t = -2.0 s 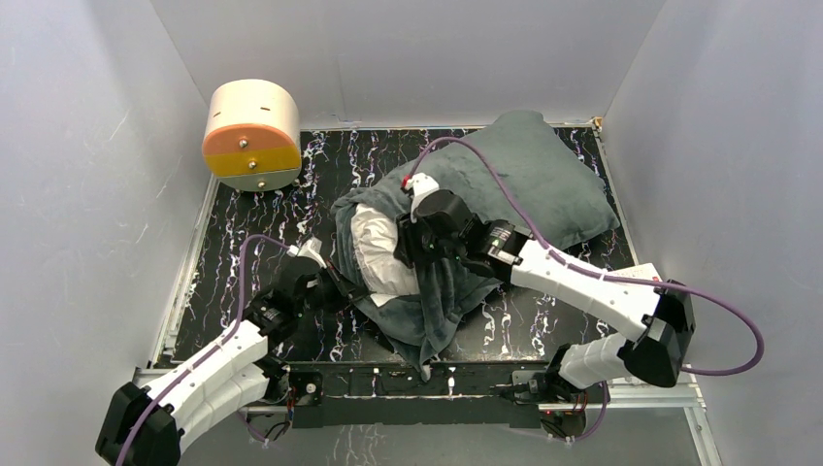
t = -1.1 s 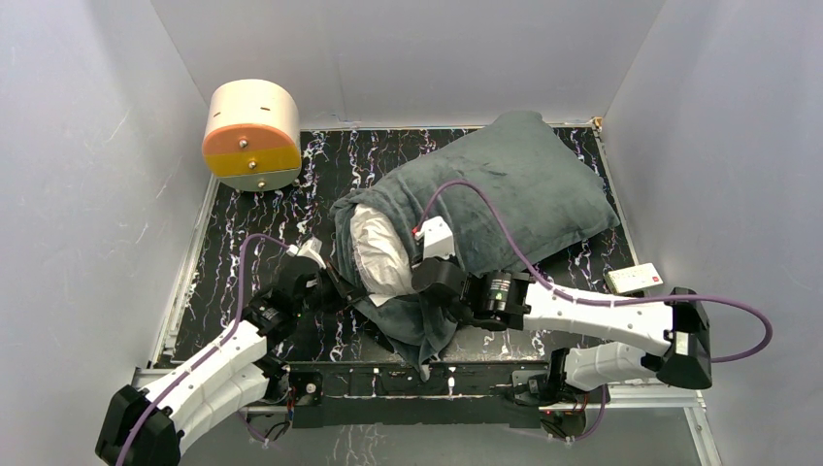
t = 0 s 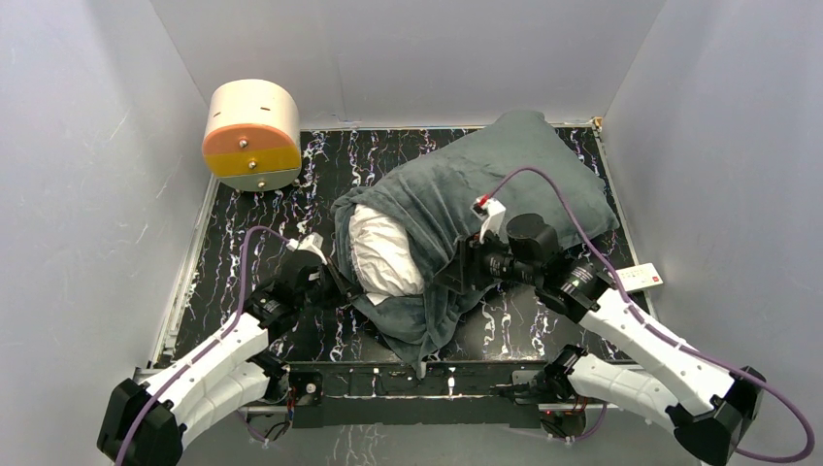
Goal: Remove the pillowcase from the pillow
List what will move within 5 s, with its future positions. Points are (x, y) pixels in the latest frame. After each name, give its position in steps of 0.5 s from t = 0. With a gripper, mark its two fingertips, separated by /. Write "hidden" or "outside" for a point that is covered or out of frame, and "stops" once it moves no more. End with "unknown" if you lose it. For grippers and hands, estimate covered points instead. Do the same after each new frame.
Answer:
robot's left gripper: (359, 290)/(360, 290) (360, 291)/(361, 291) (359, 292)/(360, 291) (347, 271)/(371, 262) (380, 271)/(392, 266) (390, 266)/(391, 265) (384, 257)/(386, 256) (376, 254)/(377, 253) (375, 267)/(376, 266) (372, 272)/(373, 272) (331, 237)/(361, 226)
robot's right gripper: (432, 278)/(448, 270) (389, 313)/(405, 298) (393, 313)/(393, 313) (395, 323)/(395, 323) (395, 322)/(395, 322) (387, 338)/(387, 338) (387, 349)/(387, 349) (386, 312)/(405, 290) (426, 252)/(427, 252) (453, 242)/(453, 242) (418, 233)/(436, 226)

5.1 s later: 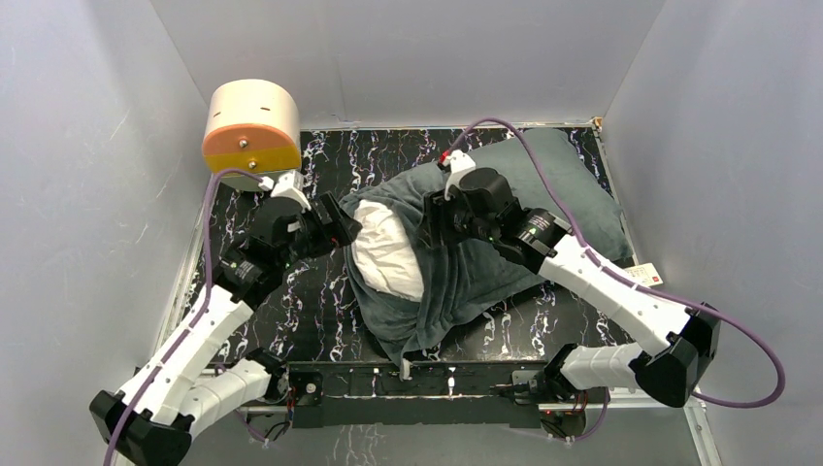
robot's left gripper: (328, 235)/(359, 224) (330, 237)/(349, 218) (351, 235)/(353, 232) (345, 240)/(346, 239) (339, 245)/(340, 244) (348, 269)/(349, 268) (336, 274)/(351, 262) (348, 290)/(361, 277) (370, 297)/(370, 296) (368, 296)/(369, 295) (361, 291)/(361, 291)
robot's right gripper: (415, 232)/(434, 224) (346, 243)/(369, 228) (356, 243)/(386, 225) (386, 242)/(386, 242) (400, 258)/(400, 258) (393, 270)/(393, 270) (380, 235)/(380, 235) (371, 237)/(374, 235) (362, 268)/(384, 249) (374, 248)/(378, 245) (372, 201)/(372, 201)

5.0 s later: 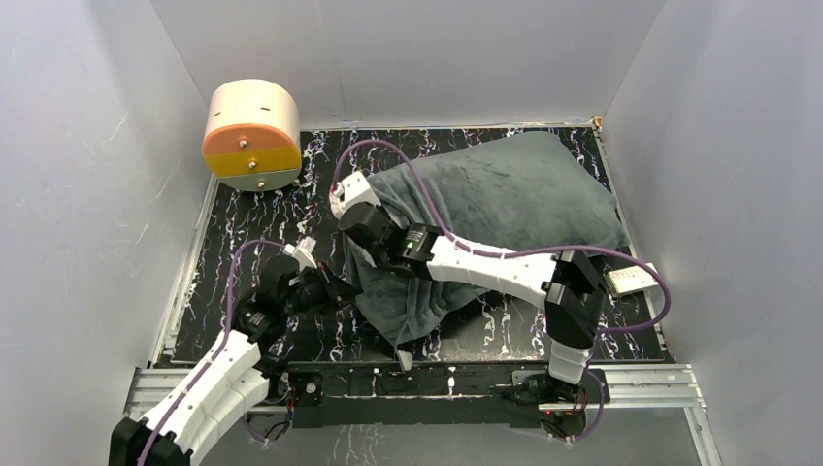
robot's left gripper: (364, 295)/(365, 295) (351, 294)/(352, 294) (349, 300)/(364, 292) (356, 297)/(367, 292) (363, 293)/(364, 292) (362, 303)/(363, 303) (363, 302)/(363, 301) (358, 311)/(359, 310) (339, 280)/(356, 269) (366, 280)/(384, 270) (374, 281)/(375, 280)
robot's right gripper: (374, 222)/(374, 222) (366, 196)/(366, 196) (374, 196)/(374, 196) (373, 198)/(373, 198) (376, 194)/(376, 194) (372, 192)/(372, 192) (375, 191)/(375, 191) (382, 183)/(382, 183) (392, 198)/(392, 198) (388, 209)/(388, 209) (365, 228)/(386, 218)

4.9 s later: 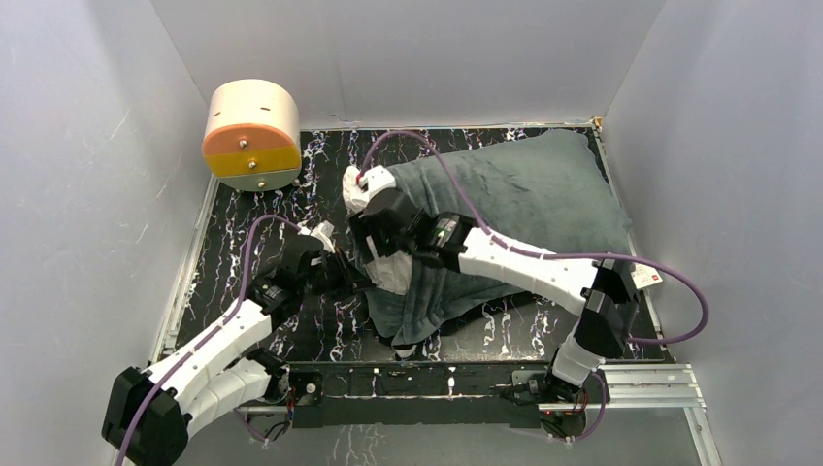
white pillow: (482, 225) (482, 225) (479, 223) (469, 217) (464, 219) (476, 229) (476, 229) (476, 229) (476, 225) (472, 222) (467, 219)
robot's left gripper: (372, 284)/(374, 283) (370, 291)/(371, 290) (368, 288)/(369, 288) (361, 285)/(362, 285) (361, 300)/(362, 299) (339, 297)/(357, 284) (360, 293)/(382, 284) (388, 293)/(390, 292) (383, 275)/(384, 275) (378, 268)/(379, 267) (357, 255)/(359, 255)
robot's right gripper: (359, 244)/(388, 229) (366, 251)/(396, 237) (381, 228)/(381, 228) (364, 198)/(364, 198) (361, 192)/(361, 192) (374, 230)/(389, 225) (399, 263)/(417, 250) (433, 316)/(450, 309) (413, 320)/(435, 314) (401, 308)/(409, 305) (442, 281)/(442, 281)

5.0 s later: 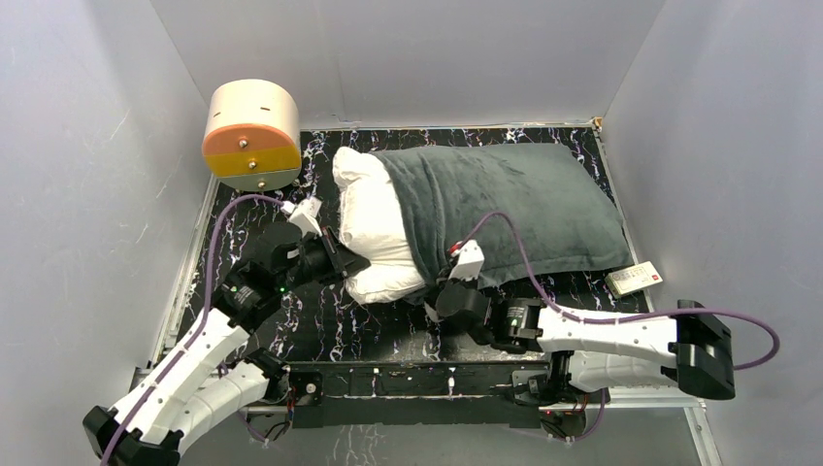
white pillow: (468, 219) (456, 226) (451, 228) (442, 230) (437, 239) (437, 251) (437, 260) (436, 263) (435, 269) stops
grey-green pillowcase: (503, 214) (486, 216) (481, 216) (475, 216) (472, 224) (479, 232) (484, 238) (480, 240) (474, 244) stops
robot's left gripper: (365, 259)/(366, 259) (352, 279)/(354, 278) (351, 286)/(353, 285) (336, 288)/(338, 288) (321, 302)/(346, 289) (288, 270)/(323, 256) (304, 243)/(339, 228) (352, 251)/(357, 249) (352, 259)/(354, 259) (351, 264)/(353, 264) (342, 263)/(344, 263)
robot's right gripper: (436, 288)/(436, 288) (420, 302)/(440, 295) (432, 286)/(436, 286) (436, 282)/(453, 279) (404, 230)/(430, 217) (386, 220)/(413, 207) (406, 261)/(422, 258) (401, 257)/(421, 252) (380, 188)/(415, 173) (381, 201)/(387, 197) (475, 145)/(475, 145)

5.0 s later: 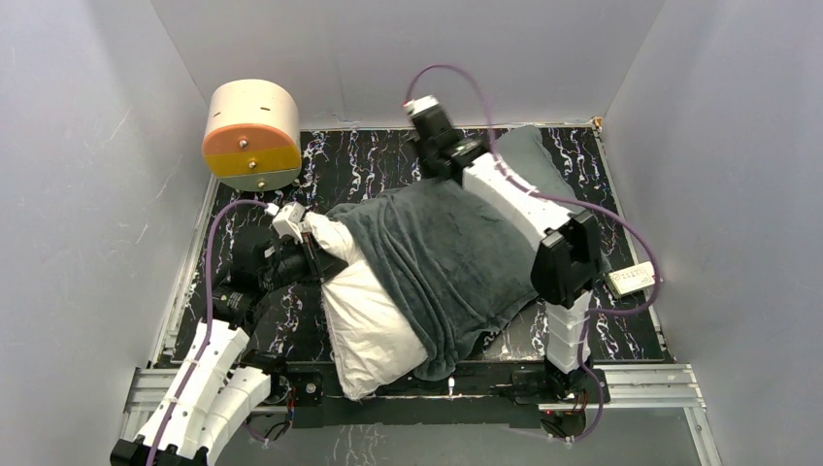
white pillow: (432, 273) (432, 273) (431, 271) (428, 266) (431, 265) (423, 272) (421, 268) (419, 264) (415, 256) (411, 254) (405, 238)
grey-green pillowcase: (471, 248) (471, 248) (474, 248) (485, 248) (484, 251) (486, 251) (490, 249) (490, 248) (488, 244) (488, 239) (480, 223)
robot's left gripper: (345, 263)/(347, 263) (343, 263)/(345, 262) (343, 262)/(345, 262) (342, 256)/(345, 256) (332, 246)/(334, 246) (334, 251)/(336, 251) (330, 249)/(332, 249) (323, 247)/(325, 246) (321, 239)/(324, 239) (277, 224)/(309, 205) (294, 272)/(322, 258)
robot's right gripper: (431, 166)/(431, 166) (407, 167)/(432, 158) (391, 200)/(397, 196) (422, 180)/(422, 180) (457, 164)/(457, 164) (401, 171)/(428, 161) (407, 187)/(407, 187) (428, 179)/(428, 179) (440, 159)/(467, 153) (435, 293)/(455, 285) (430, 264)/(455, 257)

